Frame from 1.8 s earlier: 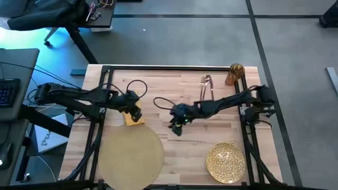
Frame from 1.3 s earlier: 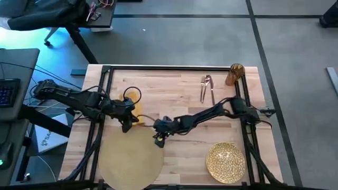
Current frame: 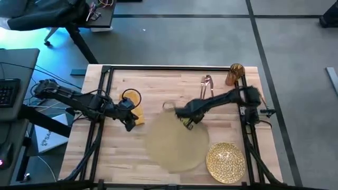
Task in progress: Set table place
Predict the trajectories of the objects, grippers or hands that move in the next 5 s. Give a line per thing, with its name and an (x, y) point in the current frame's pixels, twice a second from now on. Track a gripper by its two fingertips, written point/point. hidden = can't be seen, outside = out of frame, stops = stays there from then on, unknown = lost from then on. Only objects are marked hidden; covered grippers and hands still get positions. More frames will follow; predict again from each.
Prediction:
round woven placemat: (177, 140) (169, 129) (175, 131) (175, 129) (173, 128) stops
folded yellow napkin: (132, 108) (128, 106) (136, 113) (135, 115) (135, 116) stops
metal fork: (202, 89) (202, 89) (202, 89) (202, 89) (202, 89) (202, 89) (202, 89) (202, 89) (201, 89) (189, 93) (163, 101)
left gripper: (128, 130)/(131, 128) (129, 120)/(132, 119) (130, 130)/(134, 129) (131, 134)/(134, 133) (131, 136)/(134, 135) (132, 133)/(135, 130) (132, 123)/(139, 121) (134, 118)/(141, 115) (135, 114)/(144, 108) (130, 111)/(143, 101) (120, 108)/(138, 94)
right gripper: (188, 123)/(191, 125) (184, 114)/(187, 116) (192, 117)/(194, 119) (191, 115)/(193, 117) (190, 114)/(193, 115) (188, 105)/(195, 107) (193, 89)/(202, 91) (196, 85)/(205, 86) (197, 86)/(202, 86) (187, 89)/(190, 90) (162, 98)/(165, 98)

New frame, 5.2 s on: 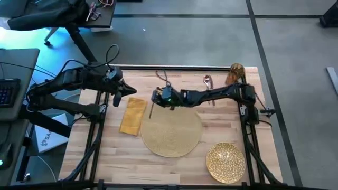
metal fork: (153, 105) (139, 110) (134, 114) stops
left gripper: (116, 107)/(136, 91) (115, 107)/(136, 92) (115, 108)/(135, 93) (115, 108)/(135, 93) (116, 107)/(135, 93) (117, 106)/(135, 92) (118, 105)/(136, 91) (119, 104)/(136, 89) (121, 102)/(135, 87) stops
right gripper: (153, 101)/(155, 102) (139, 106)/(142, 108) (133, 111)/(137, 112) (133, 110)/(139, 112) (149, 116)/(156, 116) (176, 127)/(183, 123) (204, 138)/(210, 131) (215, 148)/(222, 140) (216, 151)/(225, 144) stops

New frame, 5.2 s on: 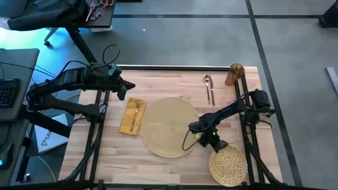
gold patterned plate: (228, 166) (219, 165) (195, 153) (177, 131) (170, 122) (171, 122) stops
left gripper: (121, 100)/(135, 85) (122, 99)/(136, 85) (121, 99)/(136, 85) (118, 98)/(133, 82) stops
right gripper: (217, 153)/(228, 144) (210, 148)/(212, 146) (193, 136)/(195, 133) (184, 119)/(186, 117) (181, 114)/(184, 112) (184, 117)/(186, 114) (186, 120)/(188, 117) (190, 115)/(193, 114) (194, 107)/(199, 110) (202, 98)/(208, 99) (204, 88)/(212, 88)

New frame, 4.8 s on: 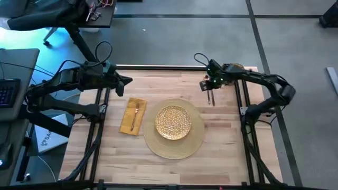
metal spoon: (208, 89) (208, 89) (207, 91) (203, 105) (198, 118) (194, 123) stops
left gripper: (120, 97)/(133, 80) (119, 97)/(133, 81) (119, 97)/(133, 81) (119, 98)/(133, 82) (117, 100)/(133, 84) (116, 102)/(133, 85) (116, 102)/(133, 86) (123, 108)/(132, 97) (134, 114)/(142, 108) (136, 117)/(150, 114) (139, 117)/(152, 114)
right gripper: (203, 88)/(212, 88) (204, 88)/(212, 87) (206, 89)/(209, 89) (201, 104)/(205, 103) (196, 116)/(199, 115) (192, 120)/(196, 120) (190, 121)/(195, 121) (186, 122)/(195, 121) (187, 124)/(196, 121) (190, 124)/(198, 121) (190, 123)/(198, 120)

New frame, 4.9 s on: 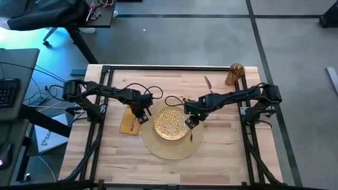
folded yellow napkin: (133, 117) (143, 120) stops
metal fork: (135, 117) (143, 120) stops
metal table knife: (211, 90) (211, 90) (211, 90) (211, 90) (211, 90) (211, 90) (211, 90) (211, 91) (210, 92) (205, 95) (201, 101)
left gripper: (137, 117)/(151, 115) (146, 115)/(155, 111) (148, 116)/(158, 112) (146, 109)/(156, 103) (145, 105)/(154, 98) (145, 104)/(154, 98) (145, 103)/(154, 99) (145, 103)/(154, 99) stops
right gripper: (191, 123)/(198, 120) (189, 123)/(197, 120) (189, 123)/(197, 120) (200, 104)/(209, 101) (208, 95)/(216, 92) (210, 99)/(218, 97) (213, 104)/(220, 102) (214, 104)/(218, 102) (212, 105)/(215, 103) (210, 107)/(213, 105) (208, 114)/(211, 112)

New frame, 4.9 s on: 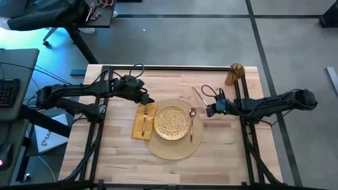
metal table knife: (202, 99) (199, 110) (199, 110) (204, 111) (209, 112) (211, 112) (201, 110) (203, 111) (199, 111) (197, 114) (197, 114)
right gripper: (209, 111)/(212, 109) (204, 123)/(207, 122) (203, 123)/(206, 121) (206, 124)/(209, 122) (208, 124)/(211, 122) (210, 124)/(214, 122) (211, 122)/(215, 120) (207, 125)/(213, 122) (205, 124)/(211, 122) (203, 128)/(210, 126) (201, 127)/(206, 125)

